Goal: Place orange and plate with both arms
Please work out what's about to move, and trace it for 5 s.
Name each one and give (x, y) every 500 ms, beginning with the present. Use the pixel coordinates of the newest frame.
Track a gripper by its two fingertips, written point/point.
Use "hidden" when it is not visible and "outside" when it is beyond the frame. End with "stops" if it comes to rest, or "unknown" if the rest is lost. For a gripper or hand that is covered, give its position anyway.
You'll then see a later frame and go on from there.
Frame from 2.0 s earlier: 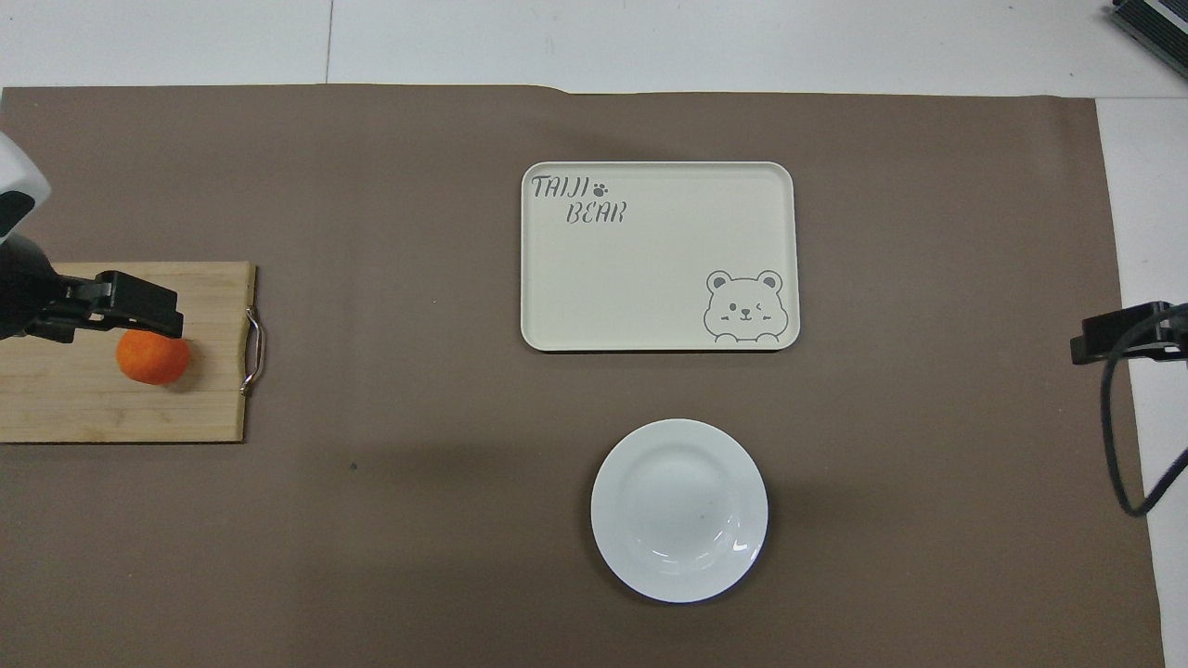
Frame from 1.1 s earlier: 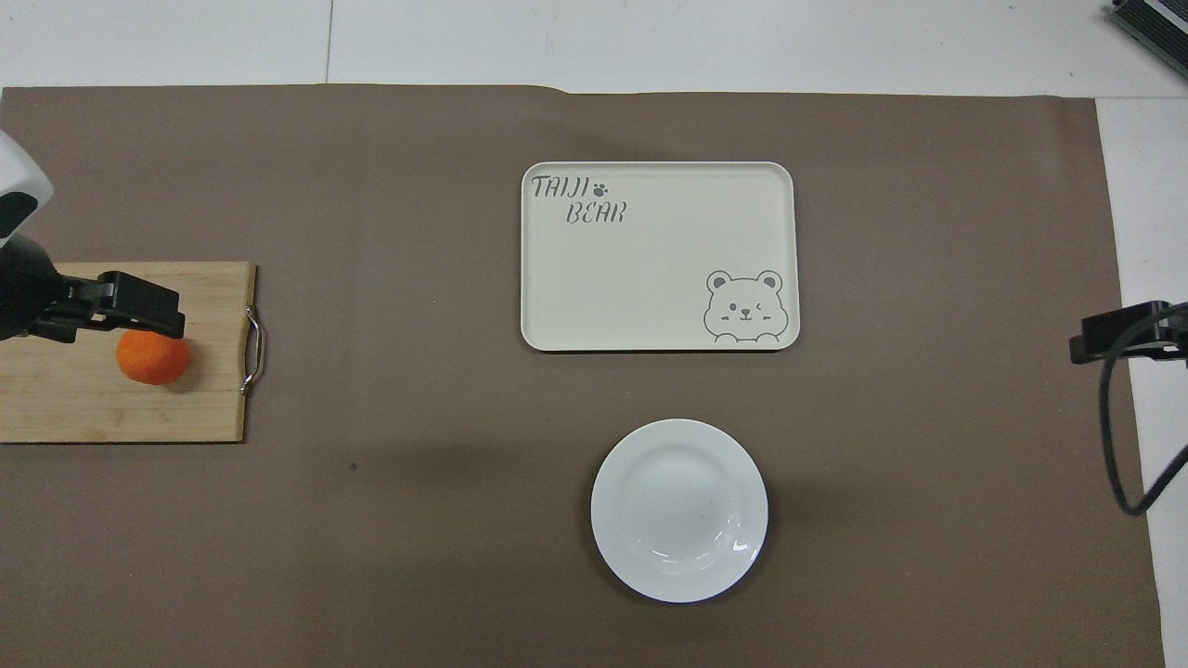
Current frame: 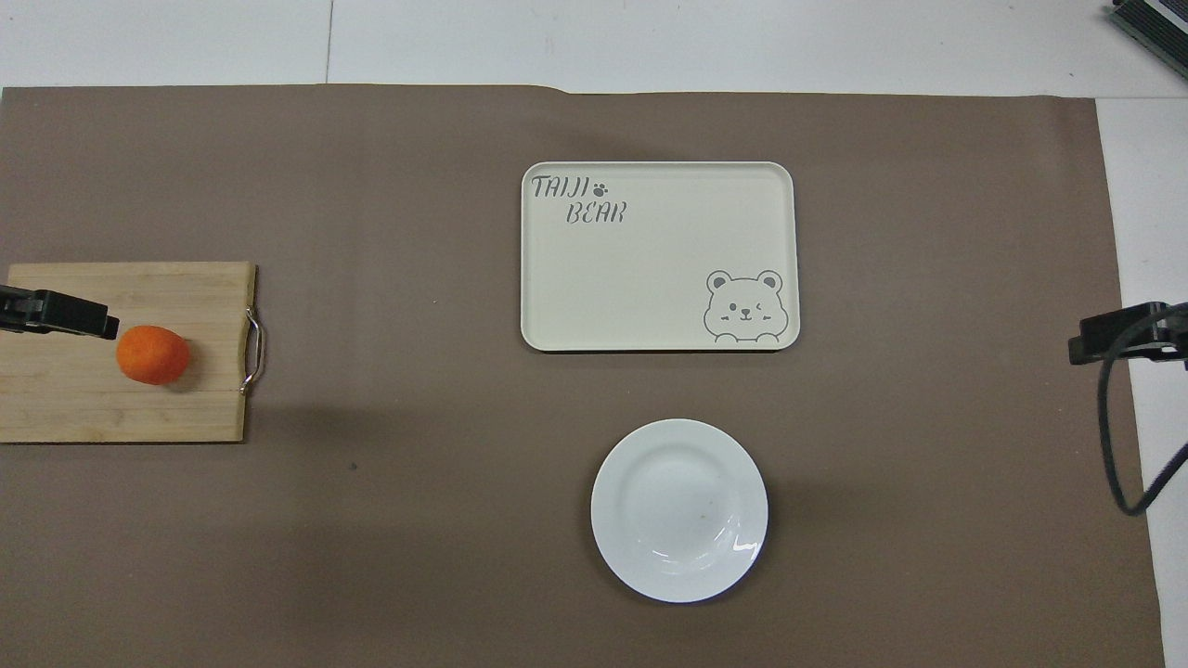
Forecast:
orange: (152, 354) (152, 354) (152, 354) (152, 354) (149, 352) (117, 329) (69, 334) (149, 340) (335, 379) (492, 426) hidden
robot's left gripper: (103, 326)/(15, 321) (121, 341)/(41, 336) (152, 334)/(81, 330) (185, 348)/(118, 346) (180, 347)/(127, 343) (148, 317)/(91, 311) (96, 319)/(25, 314) (187, 329)/(113, 327) (369, 362)/(295, 361) (526, 406)/(459, 411) (657, 454)/(598, 464)

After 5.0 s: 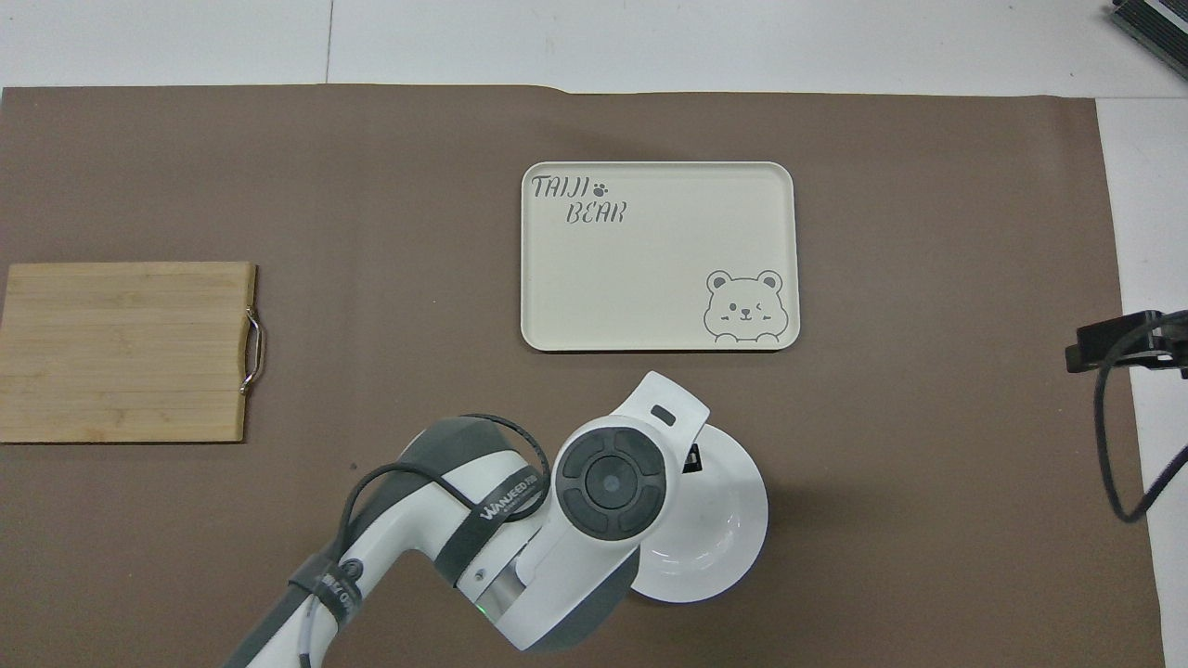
orange: hidden hidden (694, 494) (694, 494) (694, 494) (694, 494) (694, 494) (694, 494) (694, 494) (683, 492) (667, 487)
white round plate: (679, 510) (679, 510) (679, 510) (679, 510) (679, 510) (679, 510) (679, 510) (679, 510) (679, 510) (670, 510) (660, 496)
robot's left gripper: (662, 456)/(604, 466) (717, 480)/(660, 492) (704, 447)/(635, 468) (618, 371)/(539, 390) (410, 289)/(322, 296) (214, 273)/(121, 276) (189, 324)/(91, 327) (175, 338)/(73, 341) stops
robot's right gripper: (1183, 366)/(1077, 360) (1183, 367)/(1076, 360) (1167, 370)/(1064, 363) (1039, 371)/(960, 373) (914, 425)/(860, 437) (840, 450)/(800, 464) (781, 472)/(750, 485) (774, 493)/(743, 505) (765, 511)/(738, 521) (736, 519)/(731, 520) (727, 504)/(726, 504)

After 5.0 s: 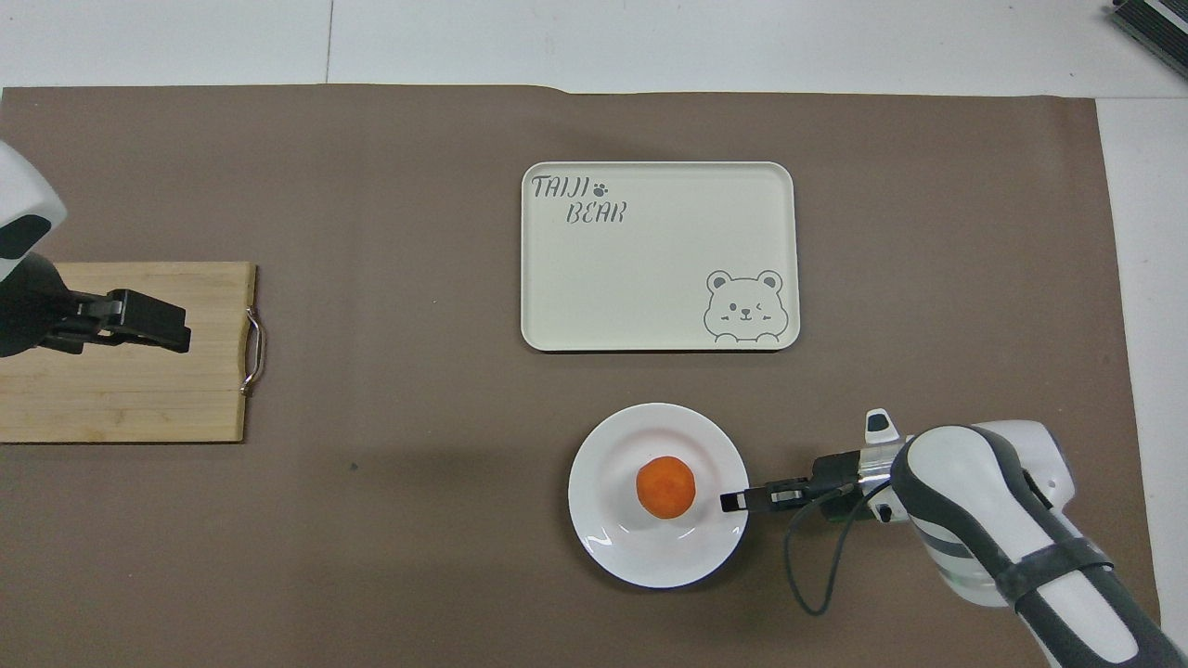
orange: (666, 486) (659, 446) (650, 372) (650, 302) (661, 256) (659, 261) (666, 263) stops
white round plate: (659, 495) (649, 454) (641, 381) (641, 317) (651, 271) (650, 278) stops
robot's right gripper: (726, 502)/(724, 503) (715, 470)/(714, 470) (706, 400)/(705, 399) (705, 324)/(703, 323) (714, 283)/(713, 282) (711, 301)/(709, 300) (722, 305)/(712, 300) (767, 298)/(722, 284) (845, 271)/(782, 270) (934, 290)/(860, 292) (1051, 299)/(965, 298)

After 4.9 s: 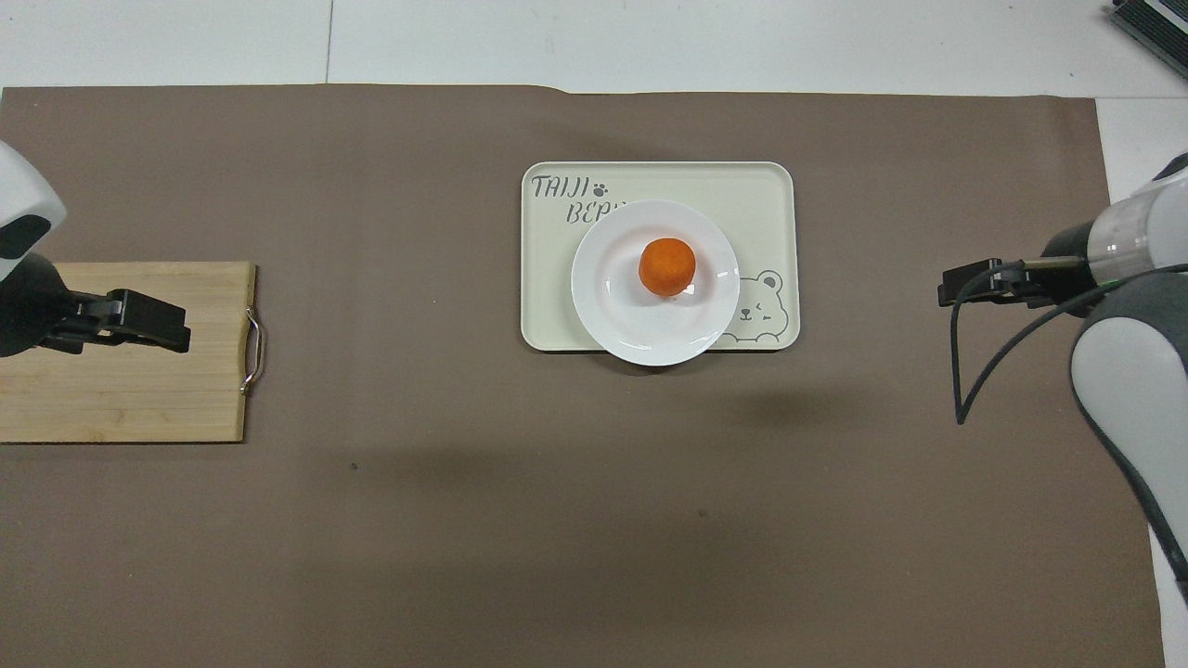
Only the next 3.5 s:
robot's right gripper: (1026, 297)/(944, 295) (1115, 322)/(1016, 321) (1186, 340)/(1071, 341) (1176, 350)/(1064, 350) (1186, 352)/(1073, 354) (1175, 360)/(1063, 362) (1171, 371)/(1059, 374) (1180, 362)/(1068, 364)

